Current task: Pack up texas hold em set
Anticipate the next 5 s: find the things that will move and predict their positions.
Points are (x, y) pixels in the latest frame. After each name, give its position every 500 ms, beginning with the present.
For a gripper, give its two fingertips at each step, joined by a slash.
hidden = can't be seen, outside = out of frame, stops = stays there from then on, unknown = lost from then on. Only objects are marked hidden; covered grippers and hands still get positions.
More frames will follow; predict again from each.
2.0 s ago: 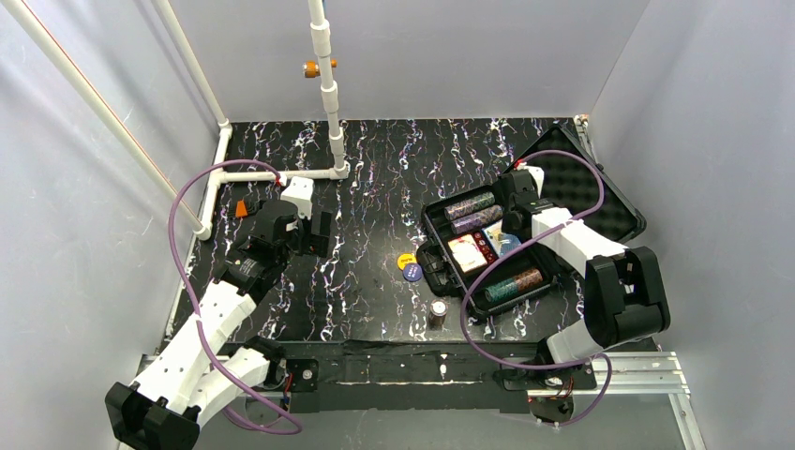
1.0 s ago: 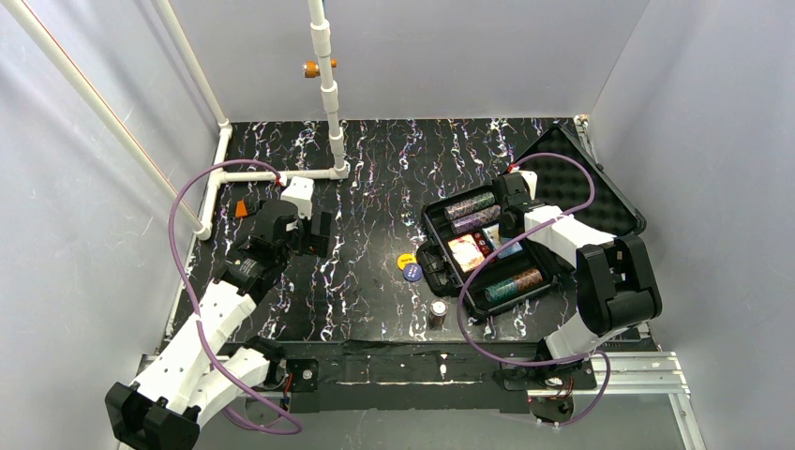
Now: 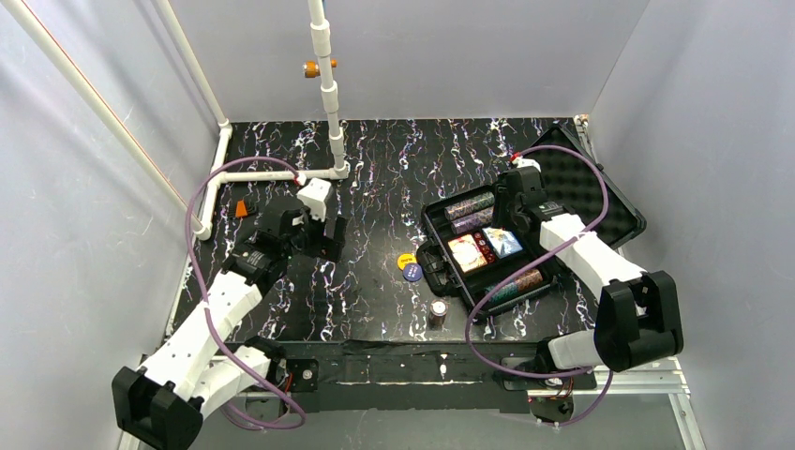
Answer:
red-brown poker chip stack: (437, 315) (437, 315) (437, 315) (437, 315) (437, 315) (437, 315) (437, 315) (437, 314) (437, 313) hidden (398, 277)
left gripper: (334, 261)/(312, 255) (348, 274)/(328, 262) (357, 287)/(339, 271) (356, 289)/(339, 273) (354, 290)/(337, 273) (353, 290)/(337, 273) (353, 290)/(337, 273) (353, 290)/(336, 274) (351, 291)/(335, 275) (357, 294)/(343, 273) (383, 294)/(371, 259)
right gripper: (496, 225)/(517, 234) (479, 229)/(503, 238) (455, 241)/(480, 248) (432, 264)/(455, 275) (421, 295)/(446, 300) (425, 314)/(448, 310) (427, 316)/(448, 311) (430, 316)/(446, 313) (428, 312)/(444, 309) (413, 292)/(427, 292) (399, 271)/(408, 282)

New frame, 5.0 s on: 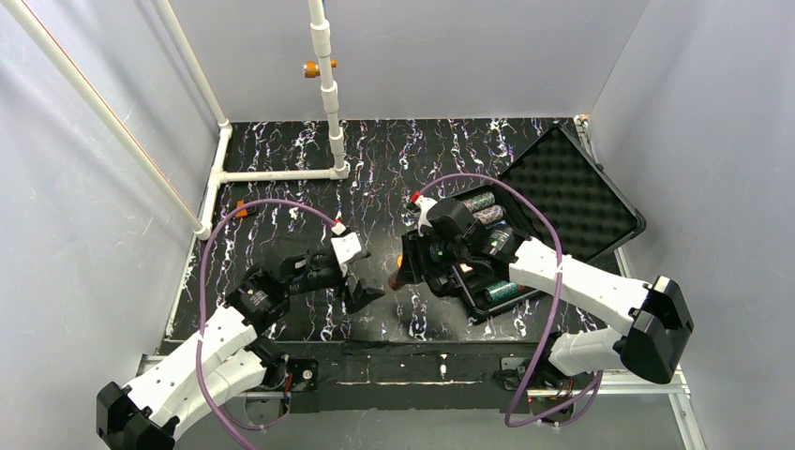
red-brown poker chip stack: (399, 277) (390, 281) (388, 277) (389, 277) (391, 275) (404, 267) (430, 260) hidden hidden hidden hidden
left gripper: (383, 293)/(370, 259) (391, 296)/(381, 261) (394, 296)/(386, 265) (393, 292)/(388, 267) (393, 289)/(390, 268) (405, 280)/(402, 259) (426, 272)/(427, 251) (479, 267)/(471, 252) (504, 271)/(497, 256) (511, 272)/(505, 257) (514, 272)/(508, 257)
right gripper: (400, 271)/(409, 282) (390, 275)/(400, 285) (384, 274)/(395, 282) (385, 265)/(398, 277) (387, 251)/(403, 268) (430, 220)/(451, 235) (478, 185)/(502, 199) (506, 174)/(527, 193) (510, 177)/(531, 196) stops

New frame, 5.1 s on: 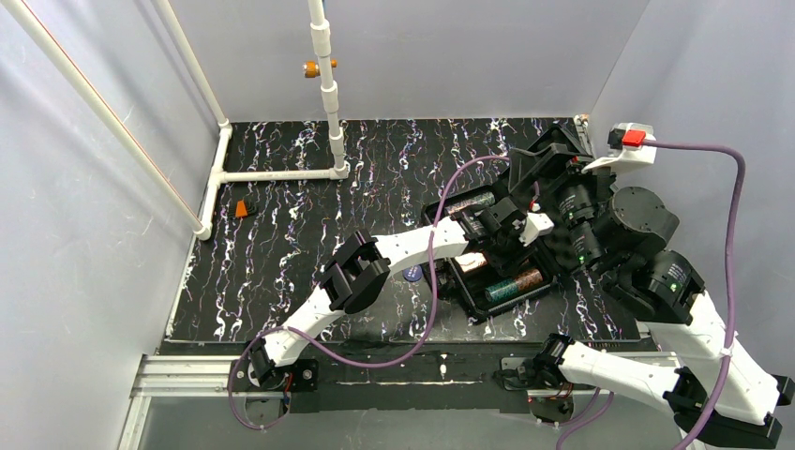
left gripper: (514, 272)/(508, 257) (515, 273)/(508, 254) (497, 277)/(487, 256) (452, 271)/(436, 252) (373, 268)/(356, 251) (367, 269)/(349, 254) (361, 271)/(343, 256) (358, 273)/(339, 258) (358, 274)/(339, 259) (356, 274)/(338, 259) (349, 269)/(329, 256)
right gripper: (511, 179)/(532, 198) (507, 181)/(528, 200) (501, 185)/(522, 203) (489, 194)/(512, 209) (475, 224)/(501, 231) (482, 241)/(503, 246) (489, 259)/(504, 260) (492, 266)/(505, 267) (481, 252)/(497, 254) (467, 242)/(486, 246) (438, 255)/(460, 258)

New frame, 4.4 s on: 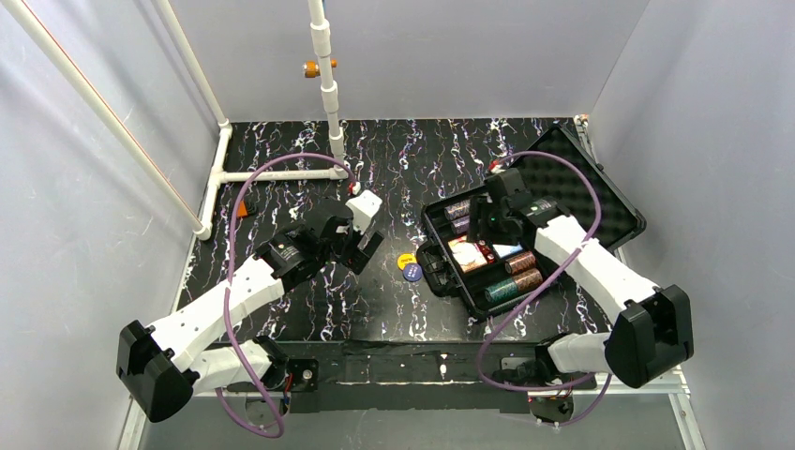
left gripper: (358, 275)/(339, 260) (350, 270)/(330, 256) (342, 264)/(321, 253) (335, 260)/(313, 250) stops
right gripper: (472, 240)/(491, 244) (443, 253)/(465, 256) (415, 267)/(438, 268) (389, 278)/(415, 278) (391, 278)/(416, 278) (393, 277)/(416, 277) (393, 273)/(416, 273) (393, 273)/(416, 273) (394, 274)/(416, 274) (397, 277)/(418, 275) (400, 279)/(420, 277)

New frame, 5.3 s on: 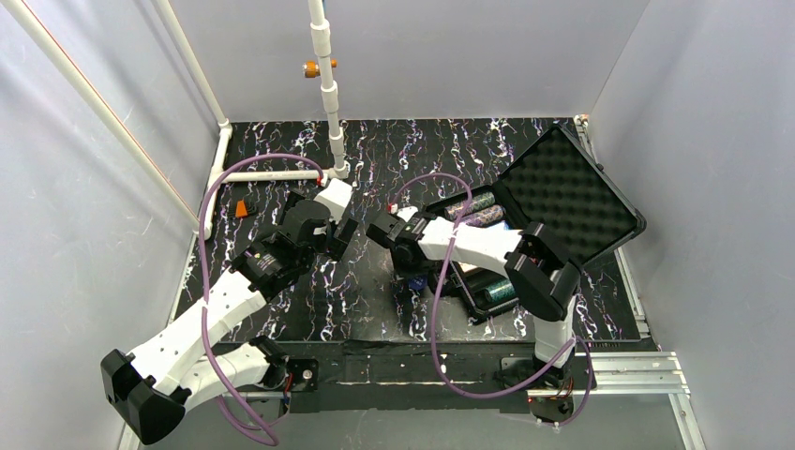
blue blind button: (416, 282) (414, 268) (427, 270) (436, 272) (437, 273) (438, 275) (438, 276) (439, 276) (439, 276) (437, 273) (434, 269)
right gripper: (402, 278)/(422, 276) (401, 265)/(421, 263) (416, 257)/(436, 255) (424, 259)/(448, 259) (423, 267)/(448, 266) (424, 272)/(448, 269) (425, 277)/(447, 273) (427, 279)/(447, 273) (429, 280)/(446, 273) (427, 277)/(444, 270) (422, 267)/(438, 262)

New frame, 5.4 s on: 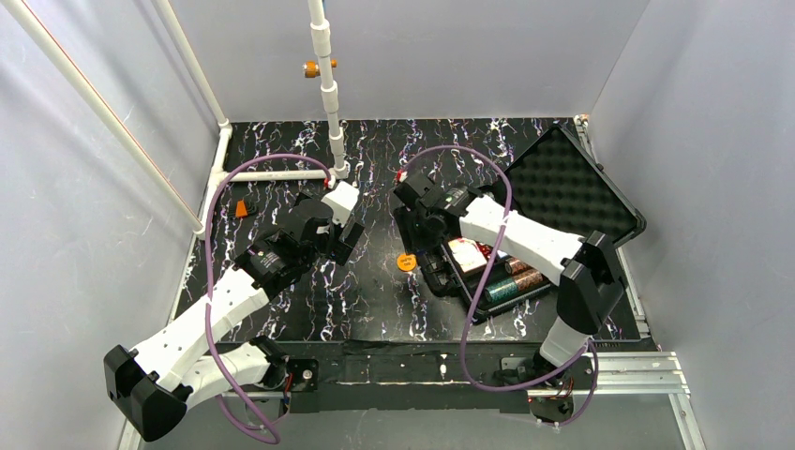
blue blind button: hidden hidden (497, 206) (501, 222) (501, 231) stops
left gripper: (342, 265)/(319, 254) (342, 265)/(319, 254) (343, 266)/(320, 255) (344, 267)/(321, 256) (348, 270)/(327, 258) (354, 277)/(335, 262) (365, 292)/(352, 273) (375, 294)/(366, 272) (388, 287)/(382, 266) (402, 275)/(397, 259) (409, 269)/(402, 255)
right gripper: (412, 252)/(429, 250) (443, 221)/(458, 219) (486, 208)/(501, 205) (492, 223)/(508, 219) (489, 228)/(510, 226) (485, 226)/(512, 225) (484, 214)/(512, 218) (483, 215)/(509, 219) (481, 219)/(507, 224) stops

